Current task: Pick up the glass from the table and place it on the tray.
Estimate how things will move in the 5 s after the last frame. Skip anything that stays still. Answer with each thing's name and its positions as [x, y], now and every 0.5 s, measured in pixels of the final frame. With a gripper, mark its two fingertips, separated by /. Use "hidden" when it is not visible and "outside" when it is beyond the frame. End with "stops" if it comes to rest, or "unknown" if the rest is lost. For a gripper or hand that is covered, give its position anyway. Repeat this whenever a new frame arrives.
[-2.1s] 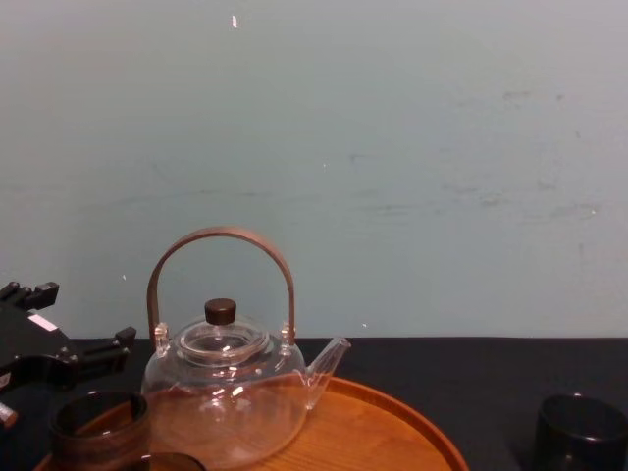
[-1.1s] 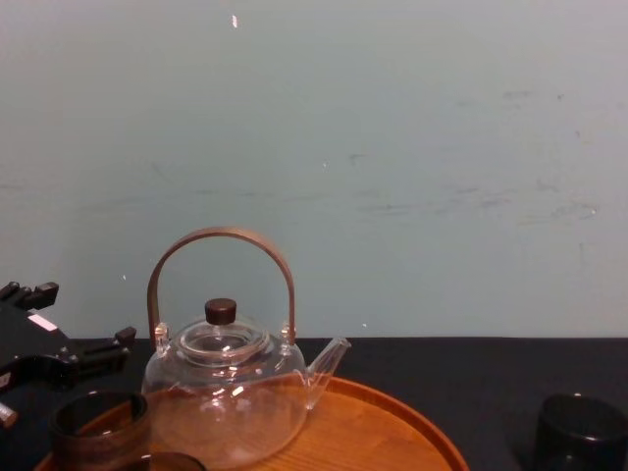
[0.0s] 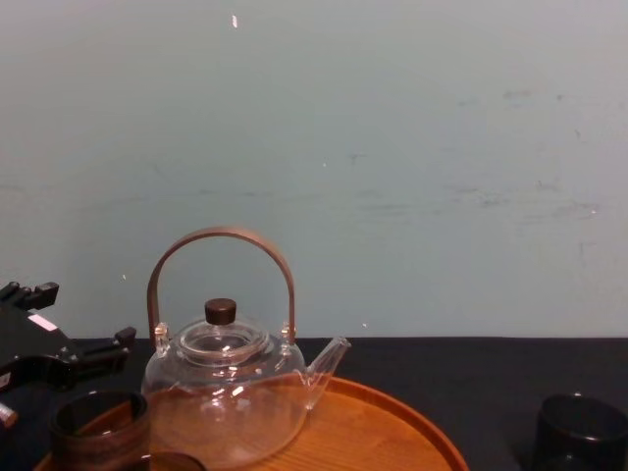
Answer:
smoky brown glass: hidden hidden [590, 456] [502, 435] [399, 430] [347, 448] [327, 463] hidden hidden hidden hidden
right gripper: outside outside outside [464, 460]/[500, 387] [366, 452]/[404, 379] [314, 468]/[351, 412] [297, 469]/[333, 454] [297, 469]/[337, 469] [297, 469]/[340, 469] [300, 469]/[342, 469] [328, 469]/[365, 469]

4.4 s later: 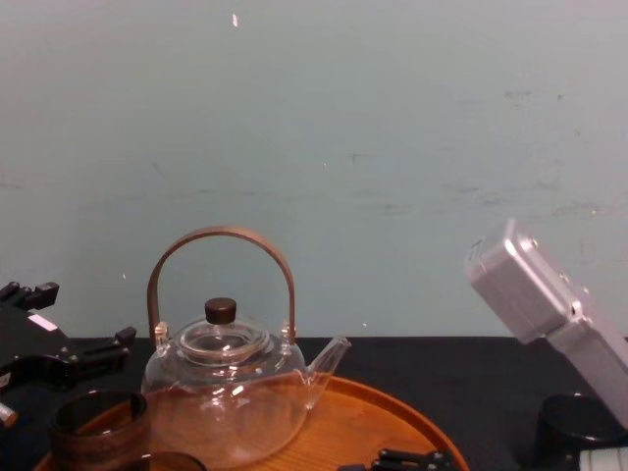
right gripper: [297, 469]/[341, 469] [310, 469]/[348, 469] [399, 469]/[431, 459] [519, 469]/[546, 419] [588, 469]/[610, 421] outside [615, 444]/[626, 394] [601, 454]/[626, 405] [549, 444]/[601, 407] [545, 444]/[598, 408] [541, 444]/[594, 408]

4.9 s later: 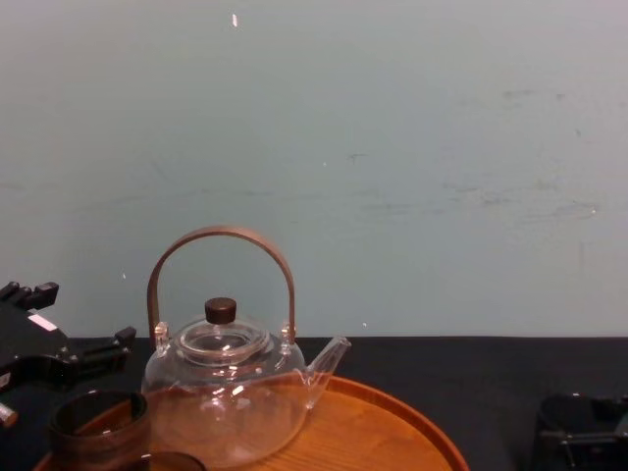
smoky brown glass: [580, 440] [578, 437] [546, 394] [455, 372] [424, 395] [393, 418] [381, 431] [380, 436] stops
right gripper: [542, 444]/[595, 408] [541, 441]/[594, 405] [514, 392]/[560, 351] [423, 370]/[467, 325] [392, 398]/[434, 350] [362, 426]/[400, 375] [349, 442]/[387, 391] [349, 449]/[389, 398] [349, 450]/[393, 394] [362, 450]/[404, 395] [438, 442]/[474, 381]

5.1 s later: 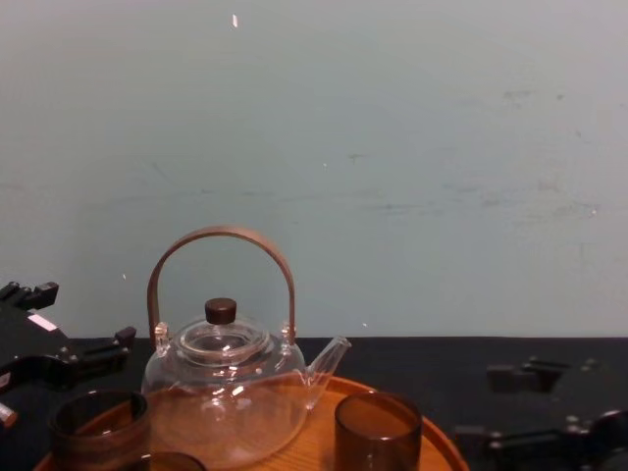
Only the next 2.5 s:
right gripper: [455, 440]/[490, 378] [539, 380]/[590, 330] [550, 379]/[604, 332] [561, 377]/[619, 335] [567, 377]/[626, 337] [567, 377]/[626, 337]

